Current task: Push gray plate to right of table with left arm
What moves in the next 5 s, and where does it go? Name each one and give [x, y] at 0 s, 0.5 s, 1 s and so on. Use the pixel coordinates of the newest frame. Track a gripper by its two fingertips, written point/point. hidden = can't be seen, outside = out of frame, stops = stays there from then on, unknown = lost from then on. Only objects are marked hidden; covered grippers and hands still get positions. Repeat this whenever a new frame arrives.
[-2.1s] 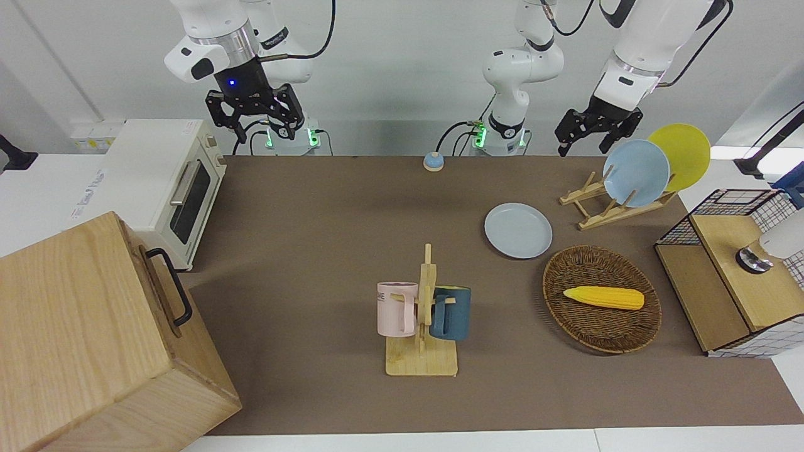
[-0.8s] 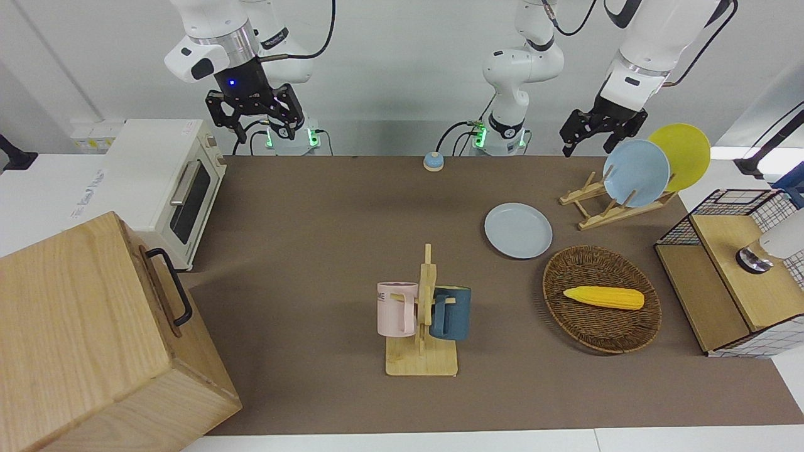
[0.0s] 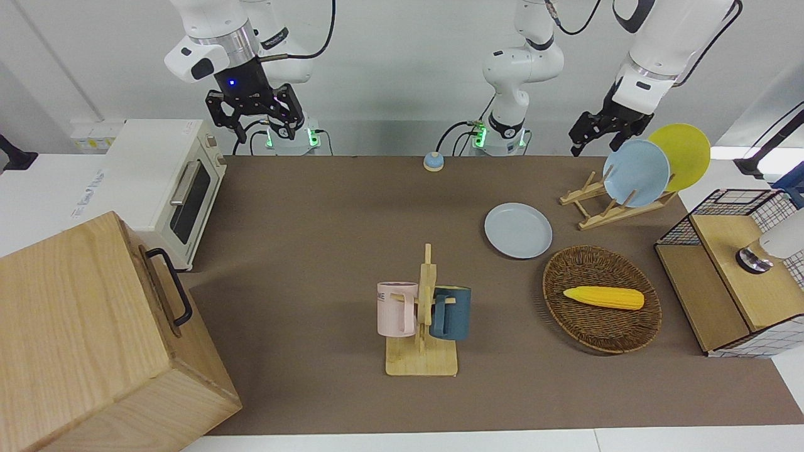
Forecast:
gray plate: [518, 230] [518, 230] [518, 230] [518, 230] [518, 230] [518, 230] [516, 228] [515, 226] [514, 226] [508, 225] [495, 225]
robot's left gripper: [576, 154]/[611, 148] [562, 178]/[595, 172] [549, 194]/[579, 189] [539, 205]/[567, 200] [532, 210]/[558, 205] [529, 214]/[555, 210] [534, 217]/[544, 216] [537, 217]/[540, 217] [537, 218]/[539, 218] [533, 219]/[534, 219] [521, 219]/[522, 219]

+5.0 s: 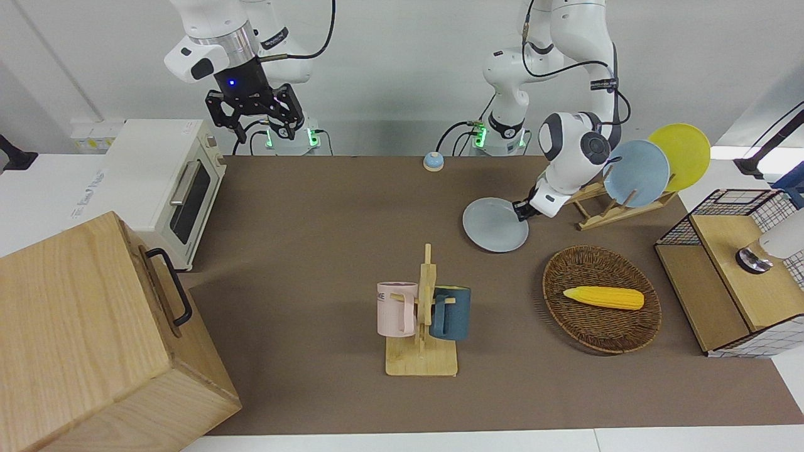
gray plate: [495, 225] [480, 225] [464, 226] [445, 227] [430, 227] [408, 224] [392, 222] [375, 220] [365, 222] stops
robot's left gripper: [521, 219]/[522, 219] [506, 219]/[507, 219] [491, 219]/[492, 219] [468, 219]/[469, 219] [456, 219]/[458, 219] [435, 216]/[436, 215] [416, 214]/[417, 214] [403, 212]/[404, 212] [393, 215]/[395, 215] [387, 219]/[394, 218] [385, 218]/[413, 213]

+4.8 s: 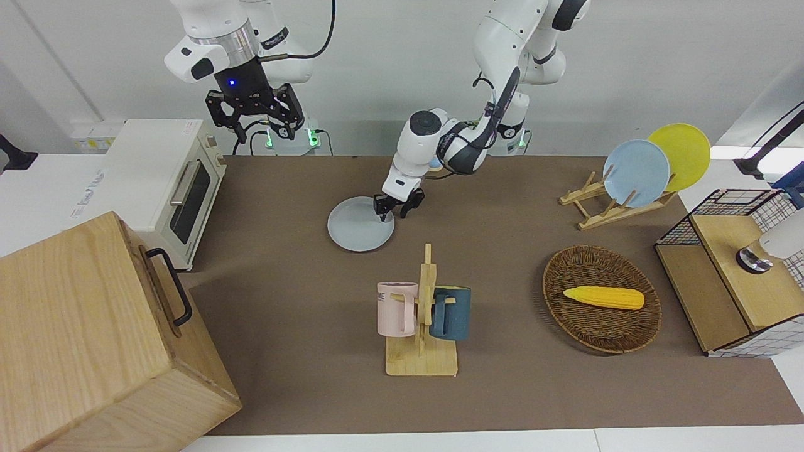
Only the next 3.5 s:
robot's left gripper: [383, 219]/[403, 216] [396, 217]/[425, 213] [429, 221]/[460, 215] [445, 222]/[476, 216] [461, 224]/[493, 218] [497, 225]/[531, 218] [531, 218]/[566, 210] [566, 197]/[603, 189]

